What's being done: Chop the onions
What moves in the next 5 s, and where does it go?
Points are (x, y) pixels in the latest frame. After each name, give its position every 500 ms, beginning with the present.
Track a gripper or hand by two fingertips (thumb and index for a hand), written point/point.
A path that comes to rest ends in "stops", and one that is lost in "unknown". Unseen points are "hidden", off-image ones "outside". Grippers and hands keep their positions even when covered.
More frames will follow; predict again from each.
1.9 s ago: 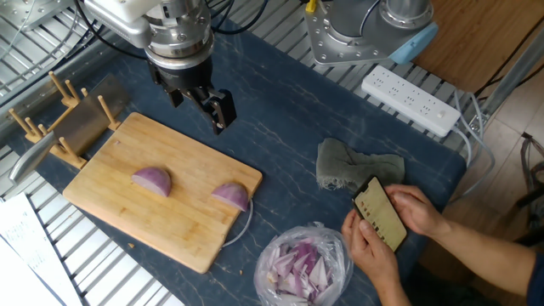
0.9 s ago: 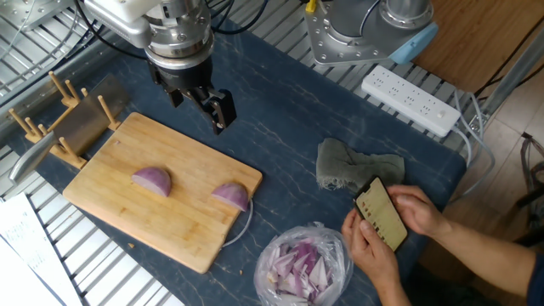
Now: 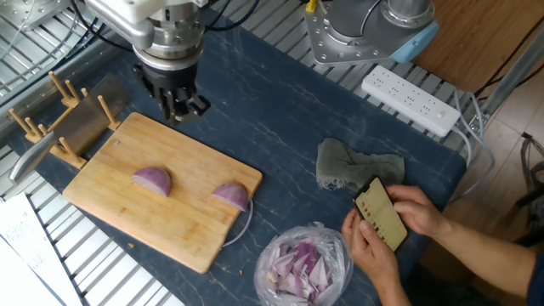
hand on the right: (394, 206)/(387, 189) (391, 207)/(386, 189) (391, 207)/(385, 189) (392, 209)/(385, 189) (393, 210)/(385, 189) (390, 211)/(382, 187) (377, 202)/(364, 174) (365, 198)/(351, 167) (360, 201)/(349, 168) (360, 201)/(349, 168) (375, 194)/(358, 170)
gripper: (173, 117)/(173, 116) (162, 119)/(162, 118) (136, 115)/(135, 115) (116, 111)/(115, 110) (113, 109)/(112, 109) (104, 116)/(103, 116) (99, 117)/(97, 116) (71, 123)/(70, 122) (76, 112)/(65, 106) (75, 98)/(62, 92) (71, 102)/(56, 96)

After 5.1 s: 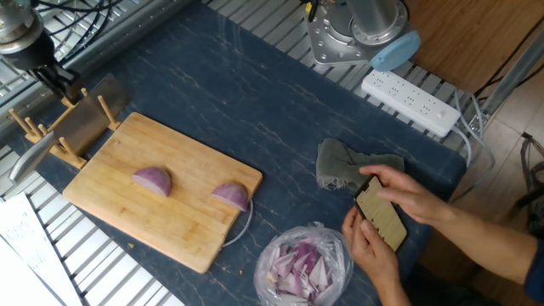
steel cleaver: (75, 128) (75, 128) (75, 128) (75, 128) (75, 128) (76, 128) (76, 129) (77, 129) (77, 130) (69, 123) (61, 116)
hand on the right: (378, 193)/(360, 170) (378, 193)/(360, 170) (378, 193)/(360, 170) (378, 193)/(360, 170) (381, 197)/(365, 173) (397, 220)/(385, 188) (388, 208)/(382, 182) (392, 200)/(382, 182) (400, 204)/(386, 190) stops
gripper: (71, 101)/(56, 95) (69, 112)/(54, 106) (69, 120)/(55, 114) (73, 122)/(59, 117) (79, 124)/(66, 119) (82, 128)/(70, 123) (82, 129)/(72, 125) (81, 130)/(73, 126) (81, 131)/(76, 129) (76, 128)/(75, 128) (69, 121)/(68, 121)

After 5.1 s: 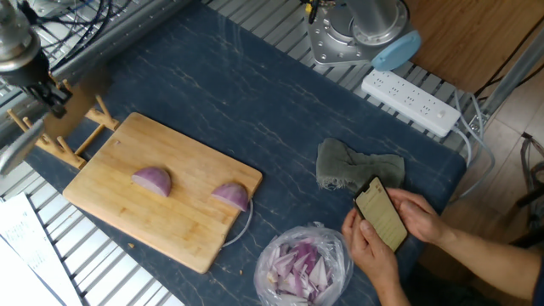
steel cleaver: (60, 115) (60, 111) (62, 106) (70, 112) (76, 126) (73, 136) (75, 142) (82, 148) (86, 153) (90, 157) (96, 165)
hand on the right: (403, 203)/(387, 190) (404, 203)/(387, 190) (405, 203)/(387, 190) (405, 203)/(388, 190) (405, 202)/(388, 190) (405, 202)/(388, 190) (404, 202)/(388, 190) (403, 202)/(387, 189) (399, 203)/(386, 187) (394, 205)/(384, 184) (385, 203)/(376, 178)
gripper: (60, 113)/(60, 113) (51, 100)/(50, 100) (58, 97)/(57, 97) (76, 108)/(75, 107) (78, 122)/(77, 122) (76, 132)/(75, 132) (74, 137)/(73, 137) (97, 145)/(96, 145) (96, 144)/(95, 143) (93, 152)/(92, 152) (100, 160)/(99, 159)

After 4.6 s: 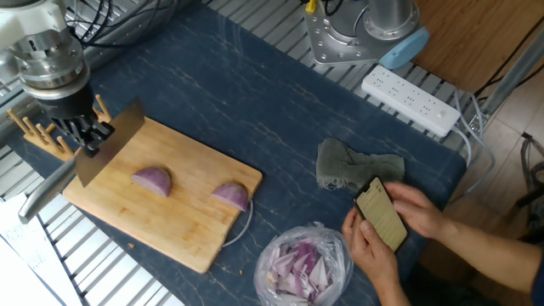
steel cleaver: (90, 157) (98, 167) (106, 177) (112, 182) (117, 175) (127, 162) (132, 158) (133, 159) stops
hand on the left: (364, 222)/(354, 208) (364, 222)/(355, 208) (365, 222)/(355, 208) (366, 222)/(355, 207) (365, 222)/(355, 207) (364, 222)/(355, 208) (364, 222)/(354, 208) (364, 222)/(354, 208) (364, 222)/(355, 209) (374, 227)/(365, 212) (401, 260)/(392, 243)
hand on the right: (394, 205)/(384, 184) (383, 203)/(373, 176) (372, 201)/(363, 167) (366, 197)/(357, 162) (374, 197)/(360, 165) (389, 227)/(377, 182) (398, 239)/(389, 194) (398, 220)/(387, 193) (406, 222)/(393, 197) (424, 216)/(411, 207) (440, 235)/(431, 240)
gripper: (93, 152)/(92, 151) (99, 159)/(98, 159) (111, 171)/(110, 170) (115, 178)/(114, 178) (118, 172)/(117, 171) (128, 159)/(127, 159) (134, 154)/(133, 154) (134, 156)/(133, 156) (136, 157)/(136, 157) stops

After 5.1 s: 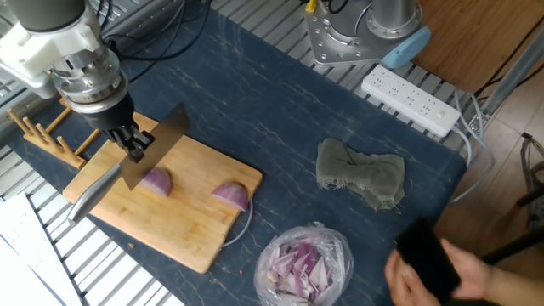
steel cleaver: (137, 159) (137, 159) (137, 161) (138, 164) (141, 168) (143, 173) (140, 169) (129, 152) (119, 135) stops
red onion chunk: (143, 177) (143, 177) (143, 177) (143, 177) (143, 177) hidden hidden hidden (116, 162) stops
hand on the left: (405, 268)/(396, 251) (439, 279)/(432, 265) outside outside outside outside outside outside (210, 241)/(214, 232) (198, 255)/(201, 244) (193, 259)/(194, 248)
hand on the right: (443, 241)/(433, 247) (478, 214)/(453, 241) (481, 266)/(481, 261) (491, 278)/(499, 263) (504, 279)/(514, 263) (500, 257)/(499, 241) (464, 223)/(451, 205) (423, 224)/(411, 212) (381, 225)/(370, 220) (239, 193)/(232, 174) (163, 191)/(157, 164)
gripper: (138, 156)/(137, 156) (137, 156)/(136, 156) (136, 157)/(136, 156) (137, 160)/(136, 159) (136, 164)/(135, 164) (133, 172)/(133, 171) (132, 171)/(131, 170) (125, 143)/(124, 143) (120, 131)/(119, 131) stops

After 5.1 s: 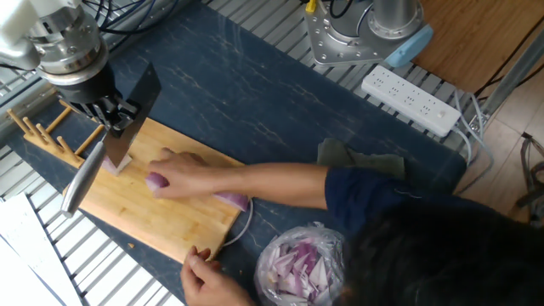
red onion chunk: (158, 183) (174, 181) (180, 180) (183, 179) (185, 178) (183, 185) (176, 190) (170, 191) (166, 191) (163, 192) (161, 193)
red onion chunk: (116, 162) (116, 162) (116, 162) (116, 162) (116, 162) (116, 162) (116, 162) (118, 162) (123, 162) (141, 171) (177, 194)
small pale onion piece: (156, 187) (156, 193) (156, 194) (156, 192) (156, 190) (145, 189) (139, 188) stops
hand on the left: (193, 258)/(194, 247) (194, 248)/(187, 241) (186, 234)/(177, 227) (173, 212)/(161, 206) (163, 195)/(148, 189) (173, 194)/(157, 191) (180, 193)/(160, 192) (180, 194)/(157, 192) (177, 198)/(158, 195) (173, 200)/(156, 197) (164, 202)/(152, 200)
hand on the right: (156, 193)/(150, 165) (179, 189)/(164, 168) (186, 187)/(170, 167) (189, 185)/(174, 166) (192, 183)/(177, 165) (193, 186)/(180, 173) (192, 181)/(181, 173) (178, 173)/(169, 165) (147, 169)/(139, 156) (144, 176)/(134, 161) (183, 199)/(165, 186)

